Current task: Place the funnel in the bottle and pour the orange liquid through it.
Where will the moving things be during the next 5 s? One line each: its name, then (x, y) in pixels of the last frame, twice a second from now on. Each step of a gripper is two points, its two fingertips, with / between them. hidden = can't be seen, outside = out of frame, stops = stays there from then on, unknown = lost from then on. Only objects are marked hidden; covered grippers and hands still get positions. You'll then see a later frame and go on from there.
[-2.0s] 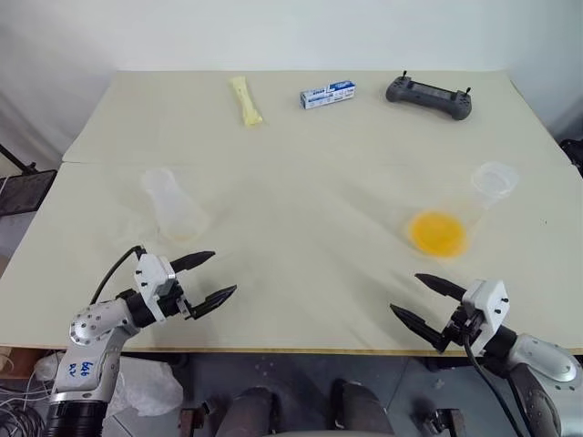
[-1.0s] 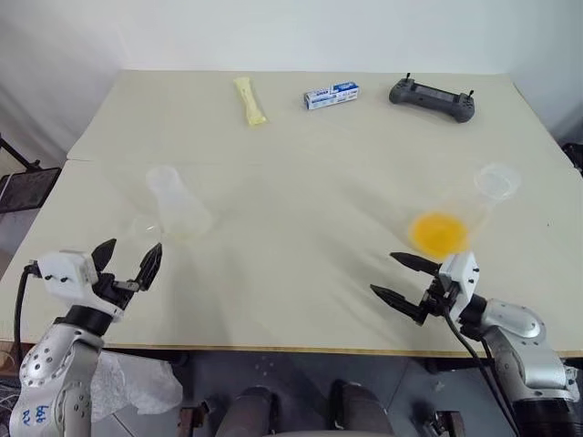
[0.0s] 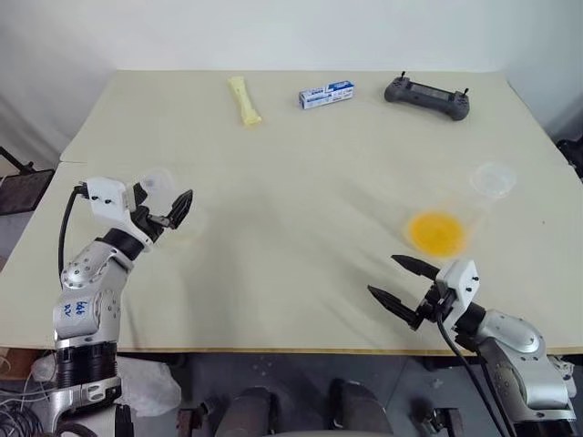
small translucent bottle: (176, 207) (176, 207) (264, 194) (301, 217) (303, 221) stops
left gripper: (149, 180)/(192, 189) (161, 177)/(187, 184) (267, 164)/(284, 183) (311, 182)/(322, 206) (315, 186)/(330, 221) (307, 186)/(325, 223) (271, 193)/(289, 223) (170, 218)/(205, 238) (99, 239)/(147, 242) (102, 239)/(150, 236) (109, 242)/(150, 237)
right gripper: (367, 286)/(391, 256) (367, 282)/(392, 252) (370, 280)/(395, 250) (378, 280)/(407, 244) (377, 280)/(408, 245) (376, 277)/(408, 242) (375, 278)/(404, 241) (376, 289)/(396, 251) (379, 292)/(393, 254) (377, 295)/(389, 256) (373, 297)/(386, 258)

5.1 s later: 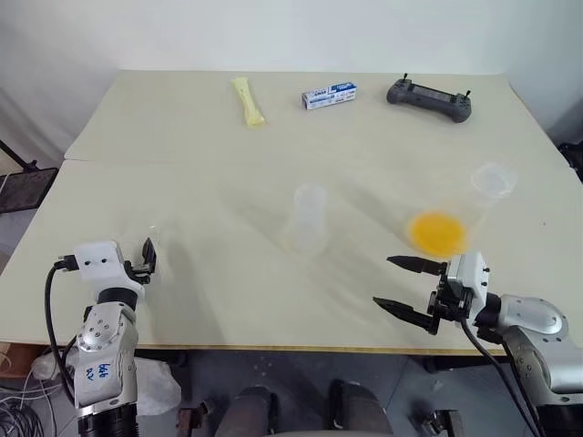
clear funnel: (142, 232) (139, 228) (169, 201) (225, 180) (250, 177) (255, 164) (271, 169) (284, 173) (289, 173) (294, 178) (299, 174)
left gripper: (111, 242)/(149, 238) (126, 239)/(132, 238) (157, 207)/(161, 207) (212, 180)/(217, 183) (238, 176)/(240, 179) (240, 164)/(243, 166) (256, 164)/(258, 166) (269, 166)/(272, 169) (276, 165)/(278, 168) (282, 169)/(284, 172) (288, 165)/(290, 168)
right gripper: (373, 298)/(385, 259) (374, 300)/(387, 260) (373, 294)/(387, 255) (372, 292)/(392, 256) (370, 292)/(393, 256) (364, 289)/(390, 254) (360, 285)/(385, 250) (359, 285)/(386, 250) (358, 277)/(385, 239) (358, 259)/(384, 216) (358, 259)/(385, 216)

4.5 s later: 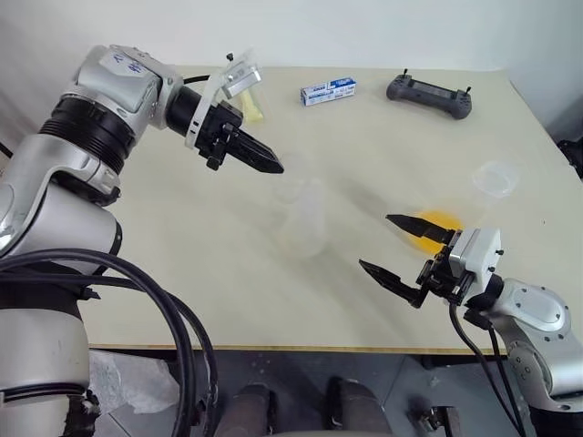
clear funnel: (294, 178) (299, 174) (303, 170) (292, 173) (284, 186) (289, 193) (300, 191) (308, 190) (310, 187) stops
left gripper: (282, 169)/(284, 172) (288, 165)/(290, 168) (294, 160)/(296, 163) (283, 164)/(285, 167) (275, 176)/(277, 179) (280, 185)/(282, 188) (290, 181)/(292, 185) (296, 172)/(299, 180) (286, 140)/(293, 166) (251, 155)/(253, 191) (251, 176)/(256, 216)
right gripper: (358, 259)/(384, 216) (358, 259)/(385, 216) (359, 259)/(386, 216) (358, 262)/(386, 218) (358, 264)/(386, 221) (359, 269)/(387, 227) (357, 270)/(385, 228) (355, 268)/(383, 227) (359, 266)/(388, 226) (380, 266)/(415, 234) (421, 241)/(464, 219)

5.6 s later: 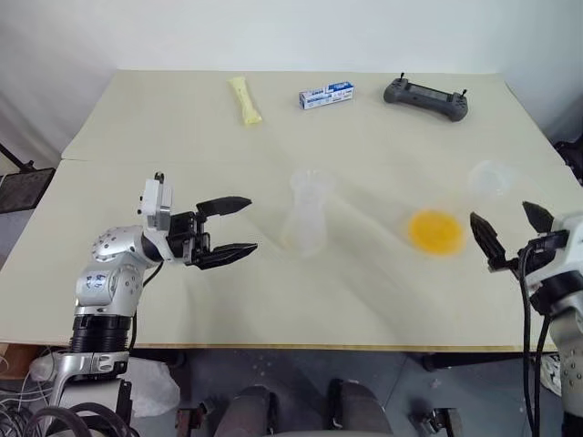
large clear carafe: (458, 210) (456, 209) (451, 203) (431, 171) (406, 134) (380, 111) (364, 105) (360, 106) (361, 104) (362, 101) (362, 96)
left gripper: (252, 201)/(259, 245) (249, 200)/(255, 243) (249, 197)/(254, 239) (257, 195)/(259, 236) (260, 190)/(263, 231) (262, 187)/(265, 228) (263, 187)/(267, 227) (264, 187)/(267, 227) (264, 187)/(267, 227) (262, 184)/(266, 224) (262, 180)/(266, 221)
right gripper: (471, 212)/(523, 201) (460, 189)/(503, 180) (445, 172)/(482, 163) (404, 155)/(438, 131) (356, 148)/(375, 105) (331, 156)/(332, 105) (321, 168)/(308, 117) (322, 173)/(304, 125) (325, 173)/(306, 127) stops

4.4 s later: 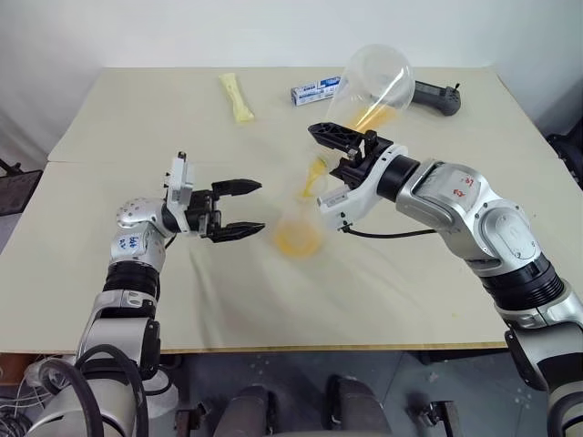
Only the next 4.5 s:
large clear carafe: (362, 102) (362, 97) (361, 92) (359, 89) (361, 88) (361, 90) (367, 100) (380, 138) (434, 171) (457, 182)
left gripper: (262, 185)/(266, 225) (262, 181)/(266, 221) (263, 178)/(266, 218) (263, 177)/(267, 218) (263, 173)/(267, 215) (263, 172)/(267, 214) (265, 174)/(271, 213) (266, 174)/(276, 210) (265, 181)/(275, 215) (264, 185)/(272, 221)
right gripper: (327, 173)/(308, 127) (327, 170)/(306, 125) (326, 167)/(304, 123) (325, 166)/(302, 122) (327, 166)/(304, 123) (326, 163)/(307, 119) (322, 144)/(327, 93) (350, 130)/(378, 96) (428, 139)/(461, 131) (460, 137)/(504, 129)

